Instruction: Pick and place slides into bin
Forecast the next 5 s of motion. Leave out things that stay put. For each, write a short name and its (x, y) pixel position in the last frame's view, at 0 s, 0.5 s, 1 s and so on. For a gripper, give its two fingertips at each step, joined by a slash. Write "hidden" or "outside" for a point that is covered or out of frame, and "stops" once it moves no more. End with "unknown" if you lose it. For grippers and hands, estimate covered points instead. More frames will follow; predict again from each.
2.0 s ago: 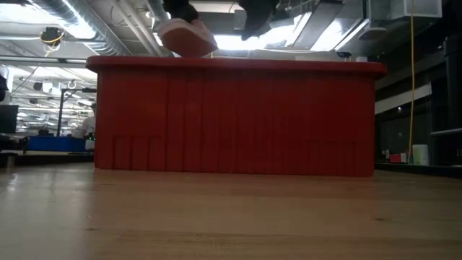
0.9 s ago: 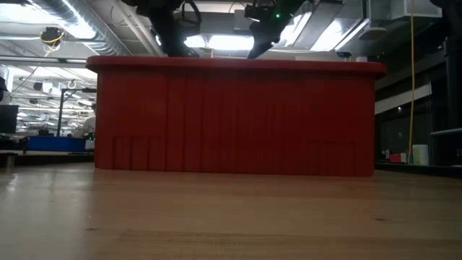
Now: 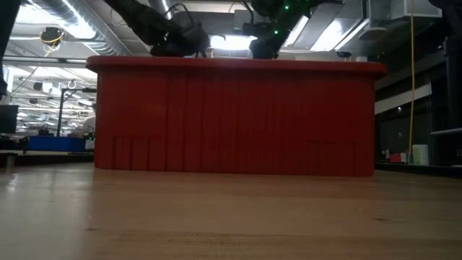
left gripper: (178, 99)/(189, 92) (183, 116)/(193, 110) (183, 119)/(194, 114) (184, 123)/(195, 118) (184, 129)/(196, 124) (181, 131)/(199, 125) (179, 130)/(200, 124) (183, 109)/(201, 105) (189, 84)/(201, 81) (194, 58)/(201, 57) outside
right gripper: (252, 74)/(256, 76) (250, 74)/(254, 75) (251, 74)/(255, 75) (252, 74)/(256, 76) (252, 74)/(256, 76) (252, 74)/(256, 76) (252, 74)/(256, 76) (249, 71)/(253, 73) (245, 67)/(250, 68) (241, 63)/(246, 64) outside

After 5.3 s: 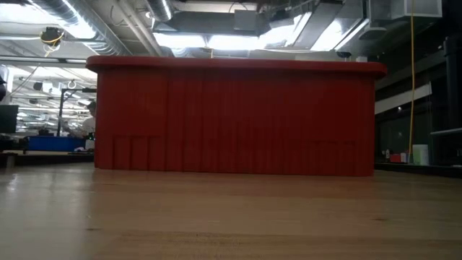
left gripper: outside outside (121, 0)/(127, 0) (119, 10)/(123, 9) (116, 23)/(117, 19) (116, 30)/(115, 25) (119, 23)/(118, 18) (122, 27)/(121, 22) (124, 35)/(123, 30) stops
right gripper: outside (222, 7)/(226, 11) outside outside outside outside outside outside outside outside (364, 31)/(369, 34)

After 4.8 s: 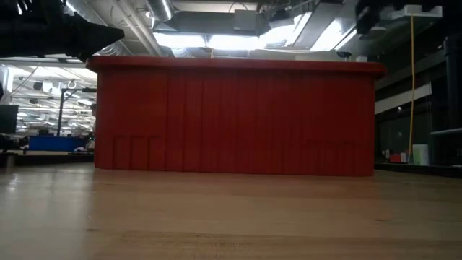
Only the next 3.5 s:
right gripper: (357, 31)/(362, 34) (374, 30)/(379, 34) (396, 1)/(400, 4) (398, 5)/(402, 5) (399, 8)/(403, 5) stops

